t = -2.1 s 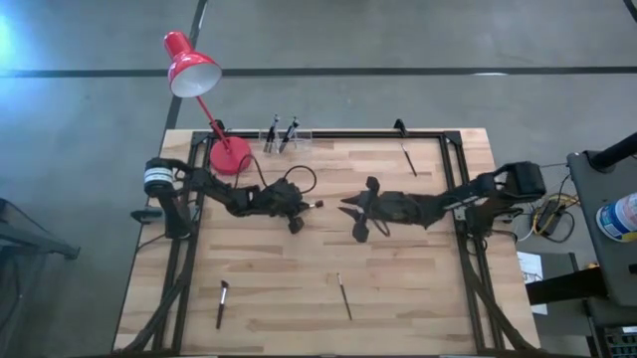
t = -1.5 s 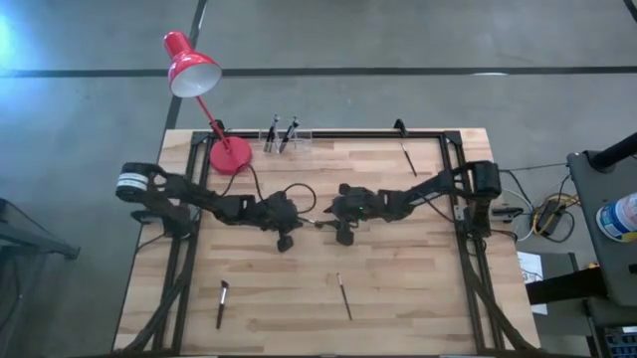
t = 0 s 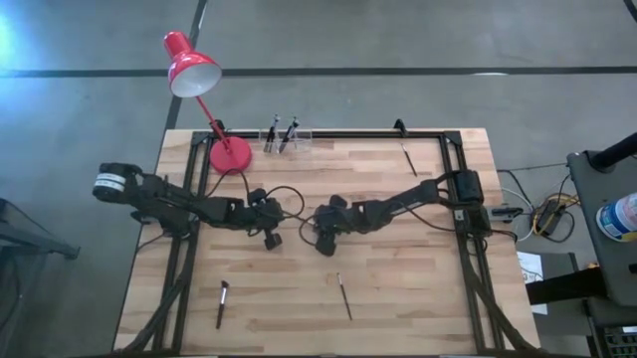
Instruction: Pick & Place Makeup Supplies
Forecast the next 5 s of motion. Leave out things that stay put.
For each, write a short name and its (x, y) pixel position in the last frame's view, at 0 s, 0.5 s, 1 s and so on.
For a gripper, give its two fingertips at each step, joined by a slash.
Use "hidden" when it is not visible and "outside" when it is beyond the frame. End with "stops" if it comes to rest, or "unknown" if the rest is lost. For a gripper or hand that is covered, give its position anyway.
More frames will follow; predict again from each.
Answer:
black makeup brush with wide bristles: (300, 219) (297, 226) (298, 232) (297, 229) stops
robot's left gripper: (284, 219)/(284, 219) (285, 219)/(285, 219) (284, 221)/(285, 223) (285, 224)/(286, 231) (289, 224)/(290, 232) stops

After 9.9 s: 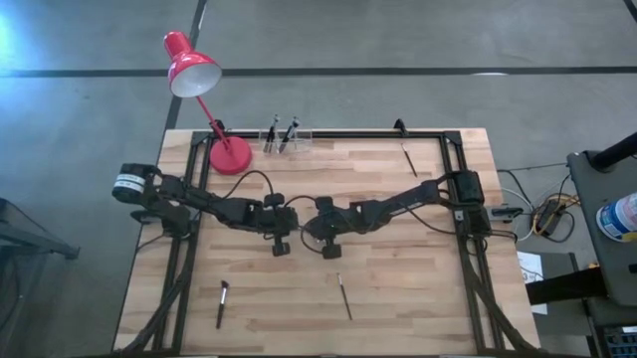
black makeup brush with wide bristles: (301, 228) (299, 229) (298, 231) (297, 233) (296, 234) (296, 235) (296, 235) (295, 232) (296, 226) (301, 219) (306, 212)
robot's left gripper: (294, 227)/(294, 227) (292, 227)/(292, 227) (287, 231)/(287, 231) (281, 230)/(282, 234) (286, 229)/(288, 235) (287, 233)/(289, 240) (289, 234)/(290, 240) (283, 235)/(284, 237) (296, 232)/(296, 232) (308, 221)/(308, 221) (313, 218)/(313, 219)
robot's right gripper: (309, 233)/(309, 232) (308, 231)/(307, 224) (308, 228)/(308, 228) (307, 231)/(307, 231) (303, 234)/(303, 234) (303, 234)/(303, 234) (301, 234)/(301, 234) (301, 234)/(301, 234) (317, 226)/(317, 220) (325, 219)/(326, 205) (307, 215)/(308, 201)

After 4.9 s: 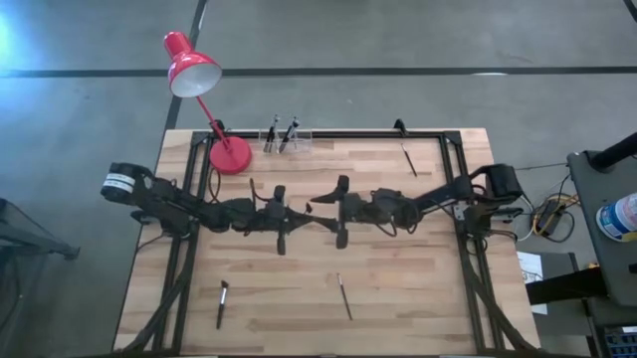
black makeup brush with wide bristles: (306, 214) (306, 206) (310, 186) (320, 126) (309, 119) (311, 123) (312, 124) (313, 126) (313, 129) stops
robot's left gripper: (313, 218)/(313, 219) (313, 215)/(313, 216) (304, 200)/(305, 204) (293, 197)/(295, 201) stops
robot's right gripper: (309, 216)/(310, 201) (303, 210)/(303, 204) (308, 181)/(308, 180) (326, 111)/(327, 111) (310, 108)/(311, 108) (311, 113)/(312, 113) (311, 117)/(313, 116) (312, 121)/(315, 119) (321, 119)/(322, 118) (325, 120)/(325, 120) (320, 124)/(320, 124)

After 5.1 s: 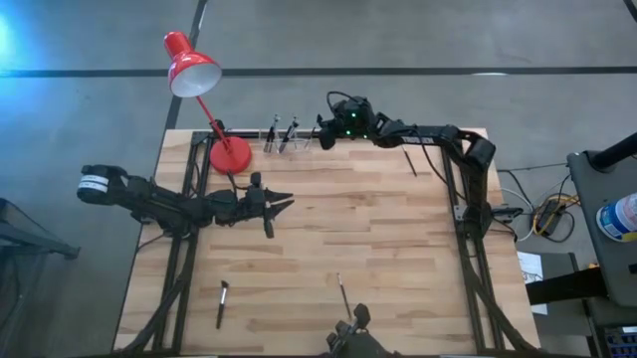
robot's left gripper: (293, 195)/(294, 200) (293, 195)/(294, 200) (293, 196)/(294, 201) (293, 200)/(294, 201) (295, 204)/(295, 204) (300, 206)/(300, 206) stops
robot's right gripper: (319, 125)/(319, 125) (319, 132)/(319, 132) (323, 136)/(325, 134) (353, 172)/(353, 172) (390, 165)/(390, 165) (407, 166)/(411, 164) (404, 165)/(408, 163) (406, 161)/(410, 159) (406, 164)/(410, 163) (402, 169)/(407, 167) (391, 161)/(396, 156)

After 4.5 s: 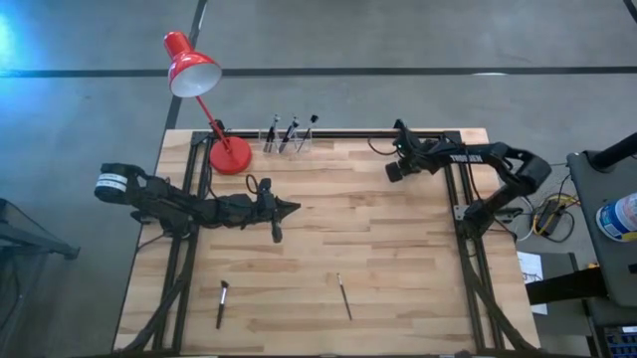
thin black makeup brush: hidden hidden (413, 163) (403, 180) (378, 193) (344, 201) (333, 210) (325, 207) (315, 186) hidden hidden
robot's left gripper: (300, 206)/(300, 206) (301, 206)/(301, 206) (301, 206)/(301, 206) (301, 207)/(301, 207) (305, 206)/(306, 209) (323, 205)/(325, 214) (330, 205)/(330, 213) (332, 207)/(332, 211) (319, 177)/(319, 177) (304, 125)/(304, 125) (310, 118)/(310, 118)
robot's right gripper: (402, 169)/(407, 167) (391, 161)/(396, 156) (394, 166)/(397, 162) (388, 173)/(388, 173) (362, 180)/(362, 180) (343, 196)/(343, 196) (329, 204)/(329, 204) (325, 208)/(325, 208) (334, 196)/(335, 189) (343, 172)/(343, 172) (344, 171)/(344, 171)

